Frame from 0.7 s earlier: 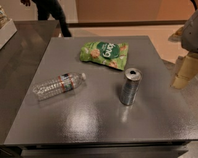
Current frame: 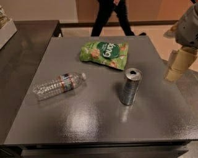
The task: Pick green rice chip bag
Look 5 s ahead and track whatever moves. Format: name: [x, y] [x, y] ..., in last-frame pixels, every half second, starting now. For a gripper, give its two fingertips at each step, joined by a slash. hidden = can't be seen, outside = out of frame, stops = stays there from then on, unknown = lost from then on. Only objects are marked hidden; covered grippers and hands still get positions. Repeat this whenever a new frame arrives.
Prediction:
robot gripper: [166, 79]/[165, 35] [157, 70]/[159, 30] [147, 61]/[153, 24] [137, 54]/[145, 21] [125, 56]/[135, 25] [114, 60]/[125, 29] [106, 63]/[116, 34] [101, 64]/[110, 37] [101, 64]/[108, 39] [102, 62]/[108, 43] [104, 59]/[107, 50]

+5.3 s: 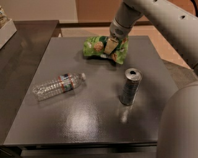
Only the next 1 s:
green rice chip bag: [106, 49] [109, 40] [113, 31]
robot gripper: [106, 55]/[109, 48] [109, 47]/[113, 40] [114, 39]/[117, 31]

